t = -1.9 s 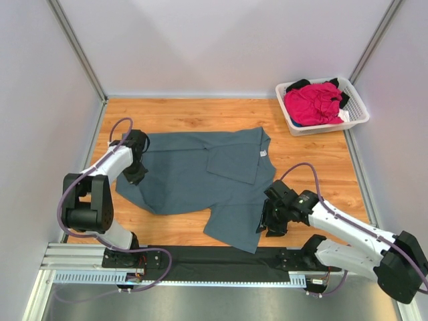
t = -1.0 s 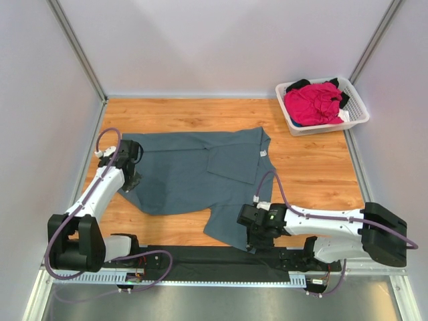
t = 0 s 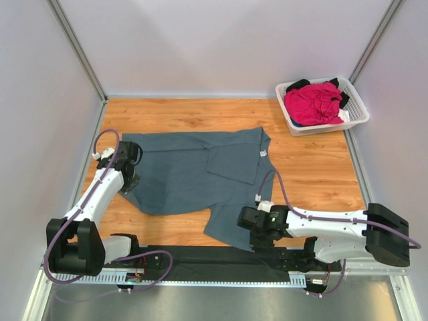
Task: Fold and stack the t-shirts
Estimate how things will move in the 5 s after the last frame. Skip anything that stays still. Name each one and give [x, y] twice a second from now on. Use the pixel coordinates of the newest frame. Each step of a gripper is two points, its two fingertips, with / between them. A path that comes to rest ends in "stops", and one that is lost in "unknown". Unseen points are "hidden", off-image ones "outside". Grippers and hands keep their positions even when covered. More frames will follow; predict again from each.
grey-blue t-shirt: [203, 179] [201, 174] [197, 170] [195, 165] [194, 162] [193, 161] stops
robot's left gripper: [129, 188]/[129, 188] [121, 189]/[121, 189] [111, 190]/[111, 190] [111, 182]/[111, 182] [109, 178]/[109, 178] [109, 169]/[109, 169] [110, 171]/[110, 171] [111, 170]/[111, 170] [113, 169]/[113, 169] [115, 167]/[115, 167] [115, 163]/[115, 163]
robot's right gripper: [254, 248]/[254, 248] [261, 209]/[261, 209] [257, 178]/[257, 178] [254, 154]/[254, 154] [255, 147]/[255, 147] [255, 141]/[255, 141] [257, 139]/[257, 139] stops

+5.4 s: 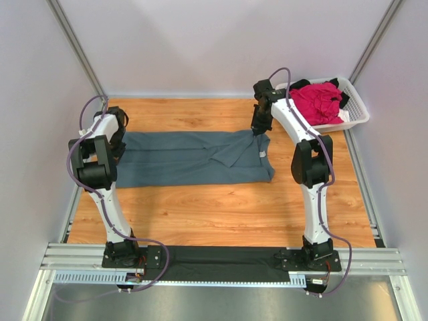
robot's left gripper: [115, 164]/[115, 164] [115, 164]/[115, 164] [115, 164]/[115, 164] [115, 164]/[115, 164] [115, 164]/[115, 164] [116, 163]/[116, 163] [113, 160]/[114, 159] [112, 146]/[122, 133] [212, 110]/[227, 112] [229, 145]/[239, 151] [224, 154]/[232, 159]
robot's right gripper: [257, 135]/[257, 135] [254, 132]/[254, 132] [252, 130]/[252, 130] [250, 127]/[250, 127] [249, 128]/[249, 128] [249, 129]/[249, 129] [251, 131]/[251, 131] [242, 123]/[258, 127] [272, 141]/[287, 148] [272, 151]/[286, 157] [272, 151]/[285, 157]

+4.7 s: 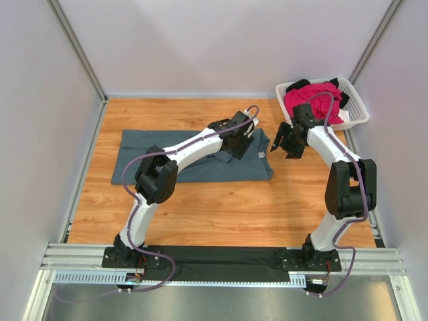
robot's left gripper: [230, 149]/[240, 156] [224, 156]/[231, 160] [225, 160]/[229, 163] [222, 154]/[222, 154] [218, 141]/[218, 141] [214, 129]/[214, 129] [201, 130]/[217, 135] [148, 152]/[165, 147] [143, 161]/[159, 156] [146, 153]/[162, 148] [147, 164]/[160, 158]
robot's right gripper: [272, 151]/[285, 157] [272, 151]/[285, 157] [272, 152]/[285, 157] [271, 153]/[283, 158] [271, 154]/[281, 159] [271, 155]/[281, 159] [264, 157]/[275, 162] [262, 170]/[269, 171] [272, 168]/[278, 169] [241, 137]/[259, 143] [231, 152]/[247, 159]

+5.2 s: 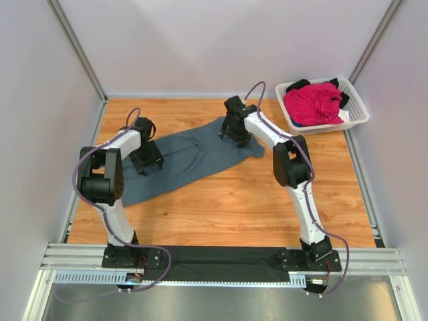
grey-blue t-shirt: [183, 160] [178, 164] [177, 167] [180, 169] [188, 169] [200, 171] stops
robot's left gripper: [147, 175]/[160, 168] [160, 193]/[173, 186] [147, 184]/[163, 179] [154, 195]/[169, 189] [180, 201]/[193, 196] [204, 204]/[217, 202] [204, 193]/[218, 192] [164, 175]/[178, 171] [156, 199]/[168, 195] [157, 204]/[167, 201] [161, 206]/[169, 202]
robot's right gripper: [224, 140]/[240, 146] [209, 119]/[225, 126] [204, 104]/[224, 109] [199, 143]/[217, 146] [208, 128]/[226, 132] [205, 121]/[223, 124] [209, 104]/[228, 107] [222, 140]/[241, 143] [228, 178]/[241, 179] [228, 180]/[234, 181] [231, 183]/[231, 183]

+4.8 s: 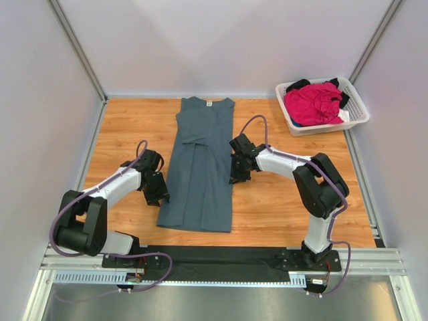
grey-blue t-shirt: [200, 171] [205, 171] [210, 172] stops
robot's left gripper: [160, 205]/[168, 201] [162, 207]/[170, 204] [165, 199]/[172, 196] [175, 131]/[182, 128] [180, 123]/[185, 118] [181, 122]/[184, 119] [181, 120]/[181, 120] [191, 114]/[191, 114] [193, 120]/[196, 118] [187, 118]/[199, 111] [174, 113]/[184, 106]
robot's right gripper: [230, 183]/[231, 183] [234, 184]/[234, 184] [243, 183]/[243, 183] [241, 179]/[252, 181] [251, 149]/[261, 151] [253, 139]/[262, 142] [253, 141]/[260, 143] [252, 143]/[258, 145] [254, 146]/[260, 148] [252, 144]/[258, 145] [251, 143]/[257, 145]

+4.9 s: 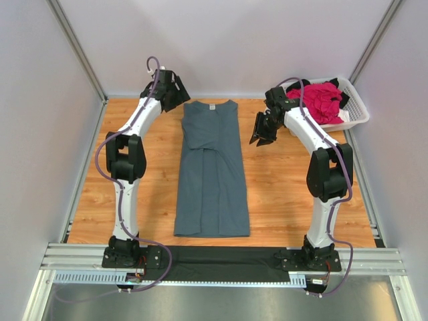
robot's left gripper: [176, 106]/[189, 99] [178, 123]/[184, 119] [185, 123]/[185, 123] [189, 117]/[189, 117] [191, 117]/[191, 117] [182, 121]/[188, 117] [166, 121]/[177, 115] [167, 187]/[179, 181] [167, 220]/[177, 214] [173, 226]/[182, 221] [177, 229]/[183, 226]
robot's right gripper: [251, 143]/[257, 145] [251, 143]/[257, 145] [252, 143]/[257, 145] [251, 145]/[257, 146] [251, 145]/[256, 147] [249, 144]/[254, 146] [244, 139]/[255, 142] [241, 182]/[257, 187] [244, 227]/[256, 229] [243, 230]/[253, 233] [243, 231]/[248, 233]

